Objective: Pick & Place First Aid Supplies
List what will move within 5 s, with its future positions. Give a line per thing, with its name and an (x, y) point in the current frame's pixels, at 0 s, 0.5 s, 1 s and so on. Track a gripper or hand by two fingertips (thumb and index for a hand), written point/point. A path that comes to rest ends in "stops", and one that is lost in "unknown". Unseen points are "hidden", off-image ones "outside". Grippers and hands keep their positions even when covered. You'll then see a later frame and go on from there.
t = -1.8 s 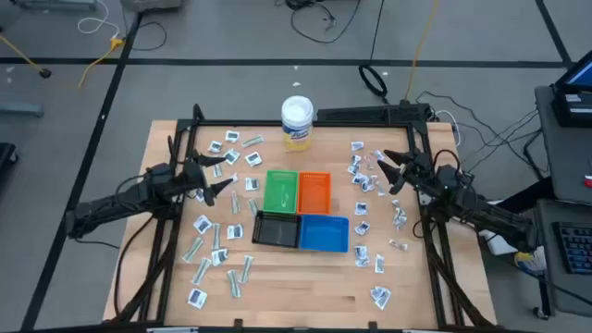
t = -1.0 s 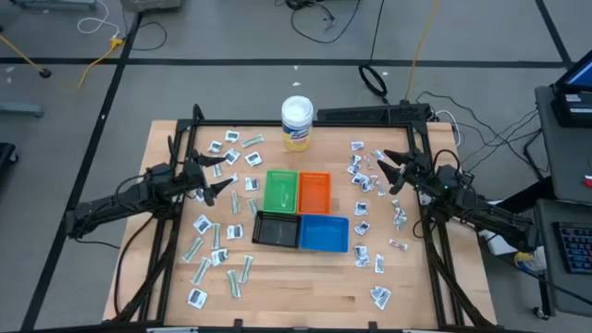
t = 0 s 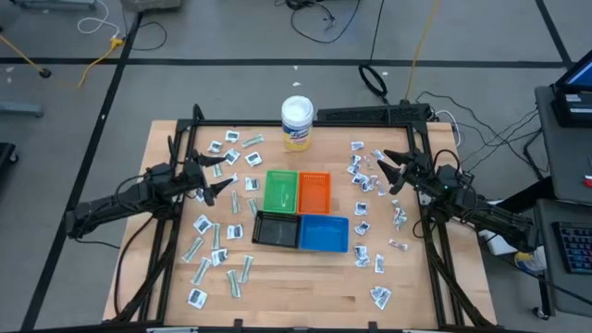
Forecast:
robot's left gripper: (226, 158)/(234, 178) (226, 158)/(234, 178) (225, 155)/(232, 176) (215, 145)/(222, 167) (211, 143)/(218, 165) (214, 146)/(222, 166) (217, 168)/(227, 183) (207, 184)/(221, 196) (202, 176)/(223, 183) (201, 175)/(224, 179) (202, 186)/(225, 187)

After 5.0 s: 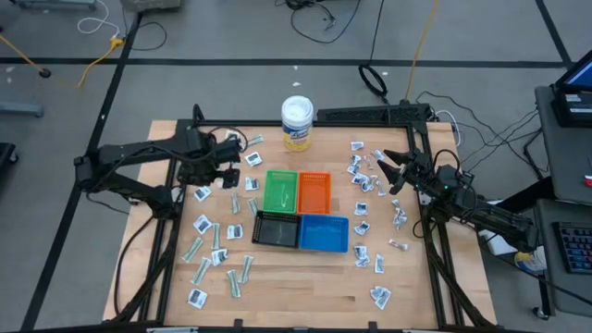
pale green wrapped bandage: (235, 202) (235, 202) (235, 202) (235, 202) (235, 202) (231, 204) (229, 204) (238, 196) (246, 189) (258, 191) (270, 192)
robot's left gripper: (202, 186)/(225, 187) (207, 184)/(229, 185) (219, 188)/(240, 188) (222, 196)/(242, 195) (223, 197)/(240, 196) (228, 198)/(232, 198) (226, 200)/(226, 200) (229, 194)/(229, 194) (256, 187)/(256, 187) (276, 185)/(276, 185) (284, 188)/(284, 188)

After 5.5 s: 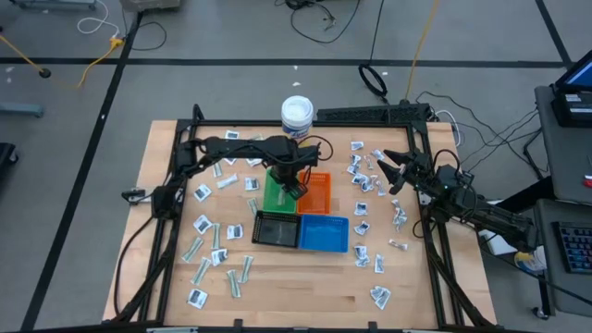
white wrapped bandage: (228, 181) (228, 181) (228, 181) (228, 181) (228, 181) (228, 181) (227, 181) (227, 180) (240, 180) (253, 180) (267, 185)
robot's left gripper: (281, 183)/(286, 189) (276, 176)/(286, 183) (257, 171)/(267, 179) (228, 169)/(236, 178) (225, 170)/(232, 178) (227, 176)/(234, 185) (229, 182)/(230, 183) (224, 177)/(224, 178) (226, 171)/(226, 171) (255, 175)/(255, 175) (272, 179)/(273, 179)

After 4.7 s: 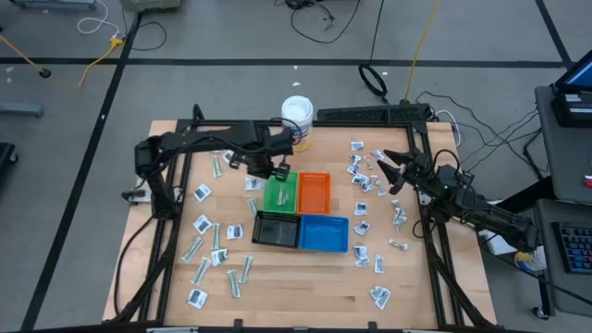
white wrapped bandage: (258, 180) (273, 188) (280, 193) stops
robot's left gripper: (263, 176)/(263, 176) (277, 183)/(277, 183) (279, 190)/(280, 190) (275, 188)/(285, 191) (274, 184)/(286, 187) (273, 176)/(282, 178) (241, 163)/(253, 165) (207, 163)/(218, 163) (210, 163)/(221, 162) (210, 161)/(218, 161) (217, 162)/(217, 162)

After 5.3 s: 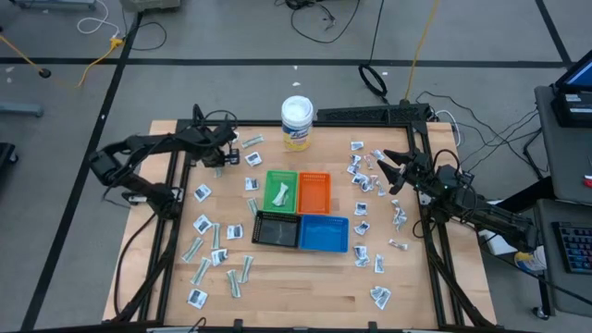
pale green wrapped bandage: (217, 166) (216, 166) (220, 168) (253, 176) (269, 182) (273, 188) (278, 193) stops
robot's left gripper: (219, 163)/(219, 163) (215, 162)/(215, 162) (220, 168)/(220, 168) (256, 177)/(256, 177) (274, 179)/(274, 179) (281, 189)/(281, 189) (277, 184)/(283, 186) (273, 176)/(281, 185) (266, 168)/(269, 180) (251, 140)/(256, 149) (239, 120)/(244, 129)

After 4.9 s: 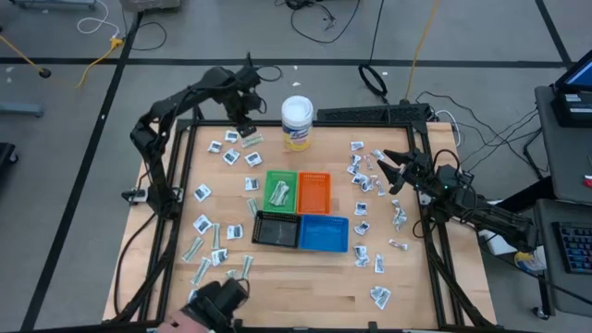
pale green wrapped bandage: (252, 141) (252, 141) (252, 141) (252, 141) (251, 139) (245, 138) (248, 147) (262, 172) (270, 189) (274, 192) (279, 195)
human hand: (171, 313)/(158, 327) (180, 298)/(169, 313) (195, 295)/(184, 313) (197, 299)/(186, 316) (190, 303)/(180, 318) outside outside outside outside outside outside
robot's left gripper: (240, 122)/(245, 131) (242, 125)/(247, 133) (245, 140)/(250, 147) (248, 142)/(253, 149) (248, 143)/(249, 143) (241, 135)/(241, 135) (245, 144)/(245, 144) (260, 170)/(260, 170) (264, 186)/(264, 186) (268, 183)/(268, 183) (280, 193)/(280, 193)

